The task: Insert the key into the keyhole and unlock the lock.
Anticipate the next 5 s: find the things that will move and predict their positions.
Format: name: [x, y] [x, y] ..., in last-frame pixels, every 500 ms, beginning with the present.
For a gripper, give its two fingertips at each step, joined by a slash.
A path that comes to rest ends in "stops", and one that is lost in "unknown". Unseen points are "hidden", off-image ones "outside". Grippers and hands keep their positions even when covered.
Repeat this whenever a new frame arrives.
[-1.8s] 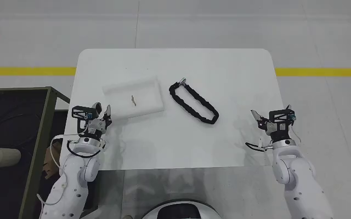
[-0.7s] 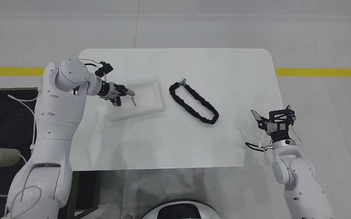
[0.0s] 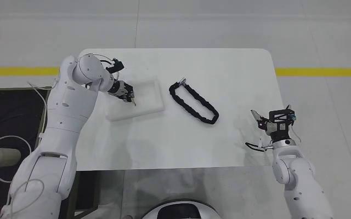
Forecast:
small metal key: [133, 101] [133, 100] [131, 101] [123, 87] [117, 77] [114, 76] stops
robot's left gripper: [132, 97]/[135, 96] [130, 99]/[138, 97] [130, 97]/[131, 97] [123, 83]/[123, 83] [108, 74]/[108, 74] stops
robot's right gripper: [251, 111]/[287, 106] [251, 111]/[287, 106] [251, 111]/[287, 106] [251, 111]/[287, 106] [251, 111]/[287, 106] [215, 114]/[245, 101] [162, 130]/[186, 108] [162, 125]/[187, 104] [162, 125]/[187, 104] [163, 120]/[189, 99] [163, 108]/[180, 88]

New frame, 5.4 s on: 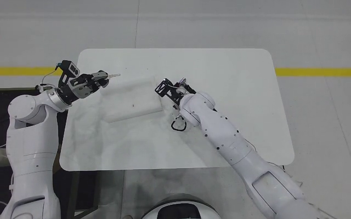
small metal key: [112, 76] [112, 76] [112, 76] [112, 76] [112, 76] [112, 76] [118, 79] [133, 86] [145, 92] [151, 94] [155, 96]
black chain lock: [194, 102] [196, 106] [200, 115] [199, 116] [199, 115] [199, 114] [197, 113] [191, 112] [186, 112] [181, 112] [177, 112]
robot's left gripper: [108, 74]/[108, 74] [108, 74]/[108, 74] [108, 74]/[108, 74] [108, 74]/[108, 74] [108, 74]/[108, 74] [108, 74]/[108, 74] [109, 71]/[108, 71] [120, 72]/[120, 72] [149, 99]/[148, 99] [148, 92]/[148, 92] [149, 92]/[149, 92]
robot's right gripper: [175, 101]/[180, 96] [185, 113]/[186, 113] [180, 118]/[190, 111] [168, 117]/[189, 106] [179, 112]/[182, 110] [187, 101]/[187, 101] [185, 97]/[185, 97] [184, 106]/[184, 105] [186, 104]/[186, 104] [178, 104]/[177, 104] [176, 101]/[176, 101]

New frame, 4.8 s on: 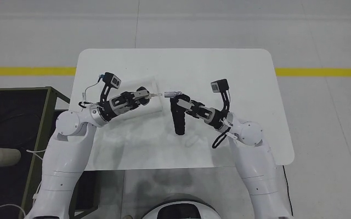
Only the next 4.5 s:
small metal key: [155, 95] [156, 96] [159, 98] [161, 101] [163, 102] [165, 101] [170, 97] [187, 86] [193, 92] [196, 95]
black chain lock: [178, 112] [177, 112] [177, 113] [178, 114] [178, 114] [179, 114] [182, 113] [190, 109] [191, 112] [191, 113]
robot's left gripper: [149, 92]/[149, 92] [150, 93]/[150, 93] [154, 97]/[153, 97] [158, 103]/[158, 103] [162, 106]/[162, 106] [161, 103]/[161, 103] [162, 100]/[163, 100] [143, 91]/[149, 88] [150, 104]/[150, 95] [150, 104]/[150, 94]
robot's right gripper: [177, 102]/[176, 102] [175, 102]/[175, 102] [173, 104]/[173, 104] [176, 103]/[176, 103] [177, 105]/[177, 105] [180, 103]/[179, 103] [182, 101]/[182, 101] [201, 89]/[201, 90] [198, 88]/[206, 97] [202, 86]/[213, 95]

